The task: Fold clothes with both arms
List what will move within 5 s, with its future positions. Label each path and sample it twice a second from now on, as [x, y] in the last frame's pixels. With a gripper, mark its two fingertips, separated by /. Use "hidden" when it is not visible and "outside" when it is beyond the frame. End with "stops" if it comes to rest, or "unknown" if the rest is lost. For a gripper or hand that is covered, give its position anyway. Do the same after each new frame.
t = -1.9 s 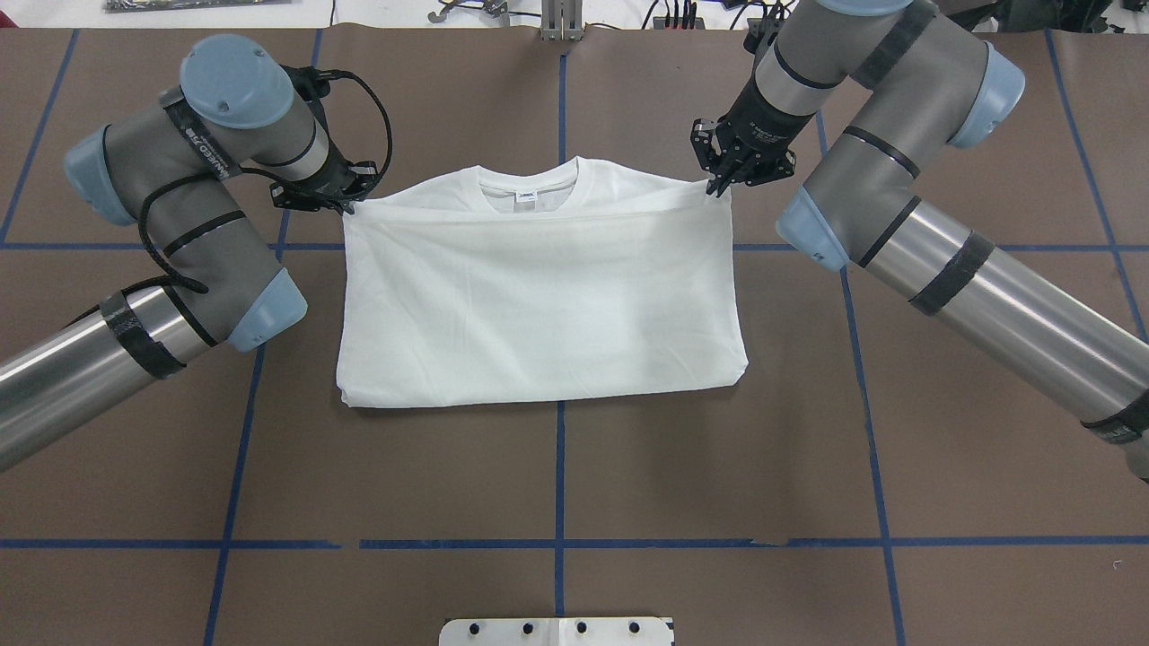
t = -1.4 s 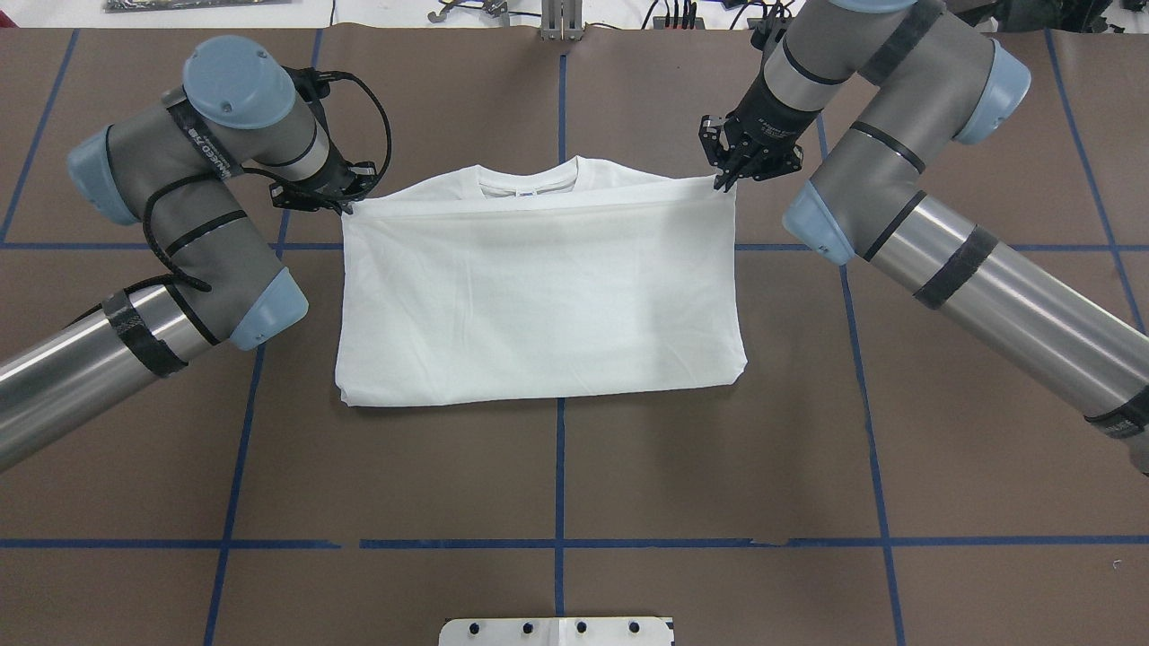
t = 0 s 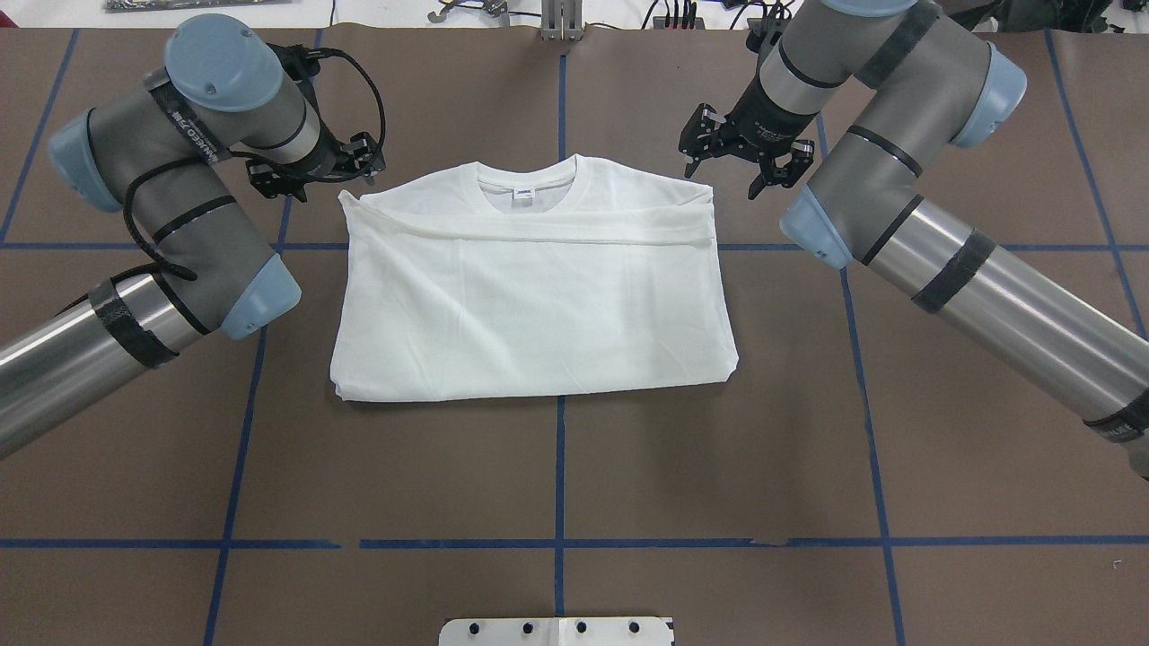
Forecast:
white T-shirt: [535, 284] [535, 284] [535, 284] [535, 284] [535, 284] [535, 284] [571, 320] [633, 382] [696, 444] [715, 467] [715, 467]
robot's left gripper: [310, 195]/[366, 181] [292, 182]/[360, 165] [278, 172]/[349, 155] [276, 171]/[347, 154] [274, 173]/[345, 155] [272, 173]/[343, 156] [270, 169]/[341, 152] [267, 165]/[340, 147] [272, 161]/[345, 143] [282, 165]/[356, 148] [332, 219]/[405, 206]
robot's right gripper: [691, 177]/[745, 195] [699, 250]/[762, 269] [692, 331]/[756, 344] [692, 355]/[750, 365] [698, 362]/[736, 368] [714, 362]/[716, 363] [775, 380]/[777, 381] [853, 457]/[855, 457] [856, 617]/[858, 617] outside [776, 576]/[849, 579]

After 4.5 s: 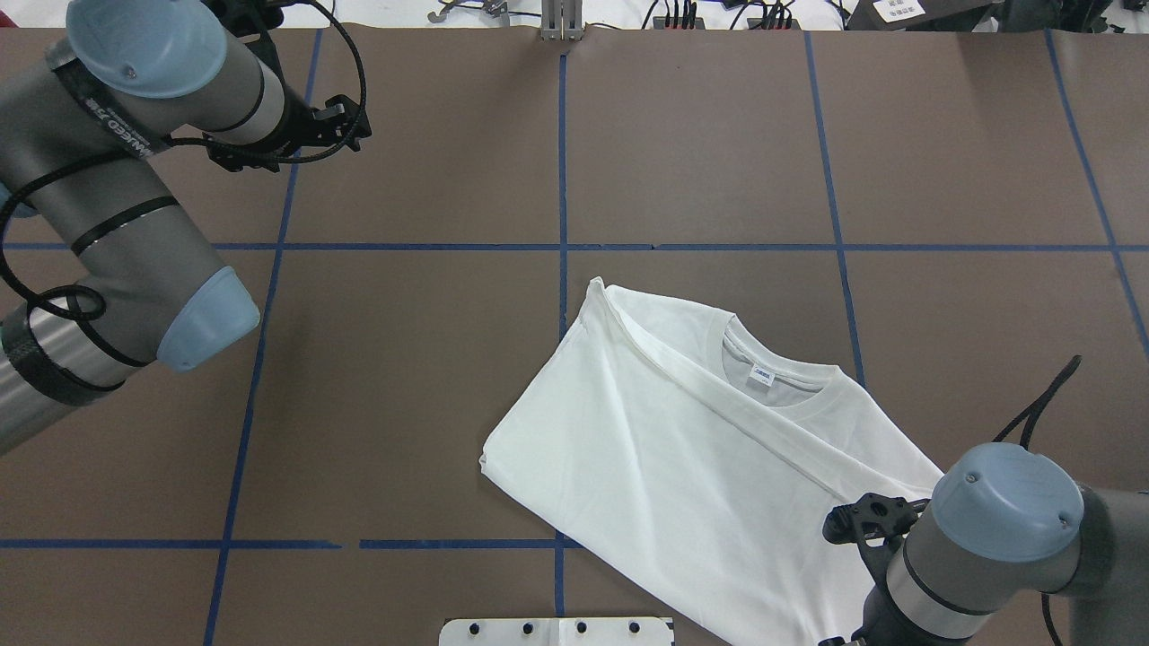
white T-shirt: [715, 467] [715, 467] [715, 467] [715, 467] [715, 467] [715, 467] [715, 467] [715, 467] [716, 464] [688, 445] [611, 392]
robot's left gripper: [280, 164]/[354, 146] [328, 213]/[400, 199] [421, 351]/[491, 331] [461, 442]/[528, 413] [474, 463]/[537, 431] [475, 489]/[538, 458] [477, 487]/[532, 460] [485, 467]/[517, 451] [507, 454]/[509, 453] [474, 392]/[476, 392] [410, 281]/[412, 280]
robot's right gripper: outside [777, 587]/[848, 589] [805, 391]/[883, 411] [826, 307]/[902, 335] [829, 300]/[906, 329] stops

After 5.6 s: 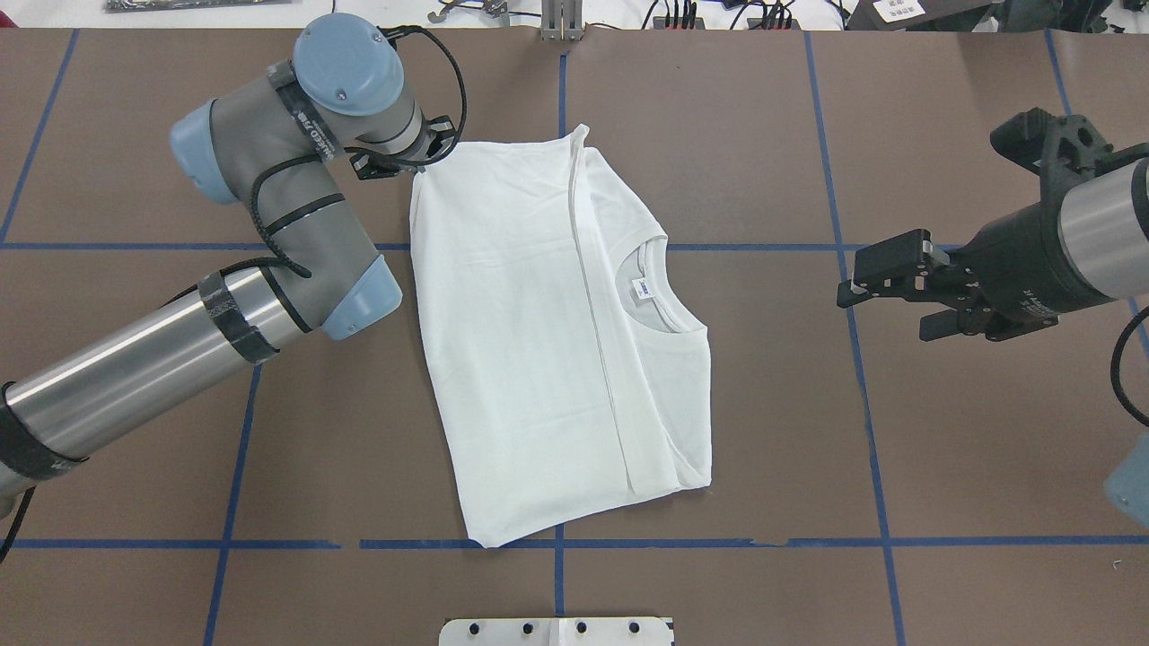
robot's left gripper: [418, 168]/[420, 167] [460, 131]/[461, 131] [430, 122]/[475, 103] [371, 144]/[431, 126] [301, 190]/[365, 171] [278, 220]/[344, 200] [275, 226]/[341, 206] stops
robot's right gripper: [838, 300]/[914, 330] [839, 298]/[915, 328] [835, 295]/[911, 324] [767, 337]/[844, 352] [650, 366]/[725, 361] [594, 408]/[661, 383] [588, 451]/[649, 416] [591, 464]/[650, 427] stops

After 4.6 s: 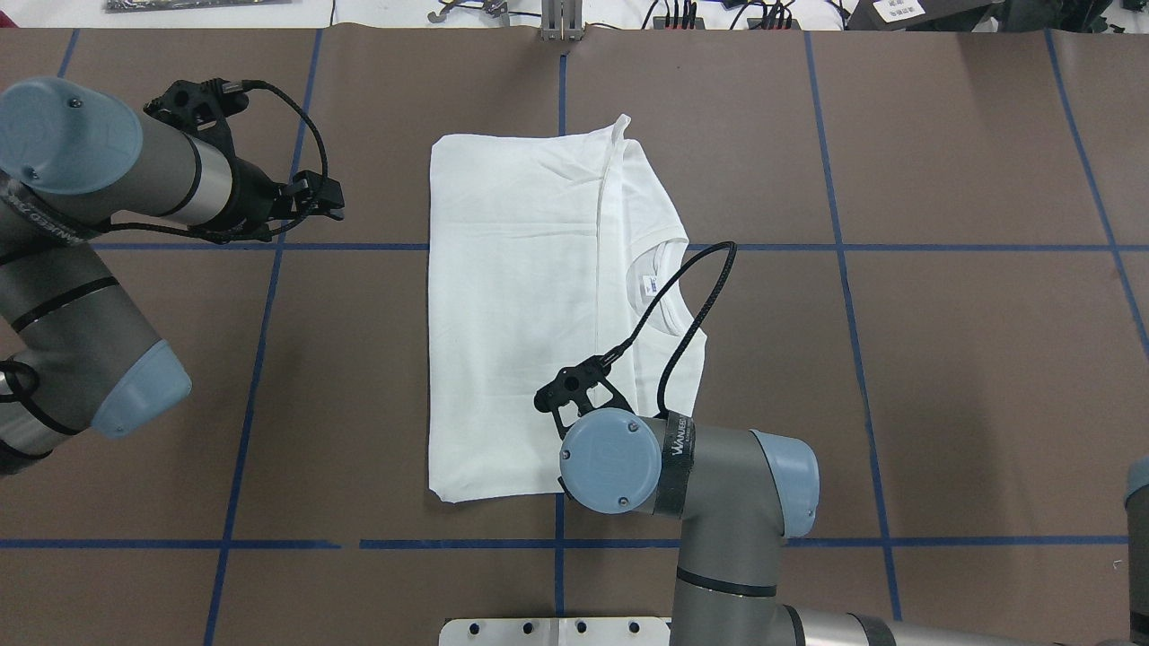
robot's left gripper: [272, 232]/[339, 213] [276, 231]/[343, 213] [282, 230]/[349, 211] [287, 228]/[354, 209] [293, 231]/[360, 212] [372, 337]/[436, 311] [424, 454]/[485, 420] [425, 504]/[487, 470] [420, 503]/[478, 471] [424, 493]/[470, 467] [428, 491]/[469, 467]
robot's right gripper: [595, 470]/[652, 433] [601, 464]/[658, 427] [628, 450]/[685, 413] [664, 442]/[721, 405] [672, 419]/[733, 383] [663, 407]/[730, 377] [663, 414]/[733, 391] stops

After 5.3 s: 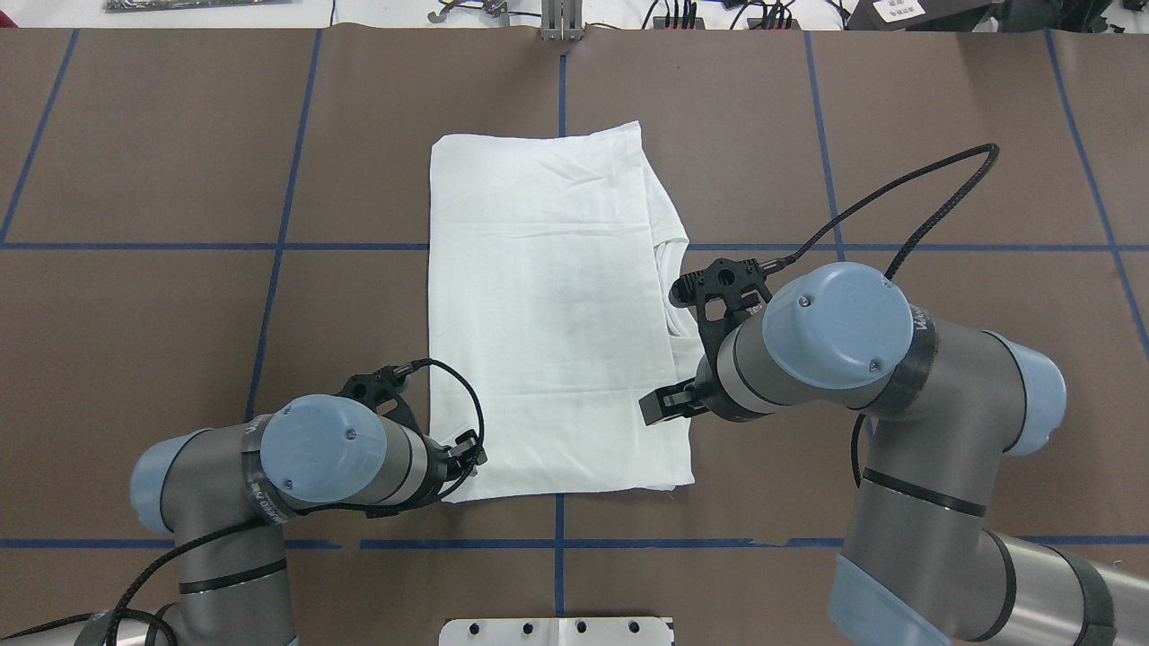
robot's left gripper: [429, 491]/[471, 468] [429, 493]/[470, 469] [429, 493]/[468, 471] [443, 487]/[460, 478] [454, 479]/[457, 477] [456, 468]/[458, 467] [455, 467]/[458, 465] [457, 460]/[459, 459] stops
robot's right gripper: [661, 412]/[732, 392] [661, 408]/[732, 389] [659, 406]/[731, 387] [661, 406]/[733, 386] [663, 406]/[735, 387] [650, 421]/[725, 417] [631, 443]/[702, 464] [633, 442]/[698, 474] [625, 452]/[688, 483] [626, 457]/[688, 488] [625, 465]/[687, 496]

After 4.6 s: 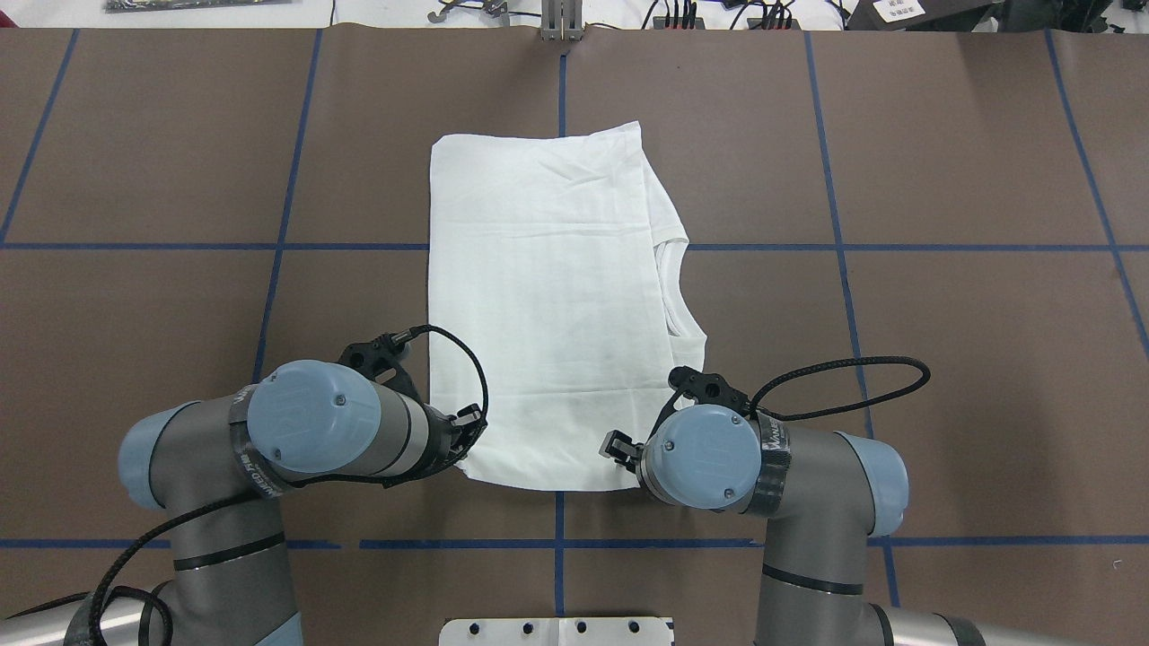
white T-shirt: [557, 312] [557, 312] [557, 312] [557, 312] [557, 312] [557, 312] [557, 311] [558, 310] [557, 316] [554, 340] [550, 388]
robot's left gripper: [458, 452]/[460, 451] [457, 451]/[459, 449] [456, 449]/[459, 447] [456, 448]/[459, 447] [457, 448]/[459, 447] [457, 449]/[459, 448] [456, 448]/[459, 447] [457, 448]/[460, 447] [457, 456]/[459, 454] [446, 487]/[449, 485] [447, 555]/[450, 553]
robot's right gripper: [626, 458]/[688, 489] [625, 468]/[687, 499] [621, 466]/[683, 498] [620, 457]/[681, 489] [626, 456]/[687, 488] [630, 457]/[680, 483] [637, 455]/[662, 468] [634, 449]/[639, 452] [631, 446]/[636, 449] [642, 469]/[647, 471] [631, 521]/[636, 524]

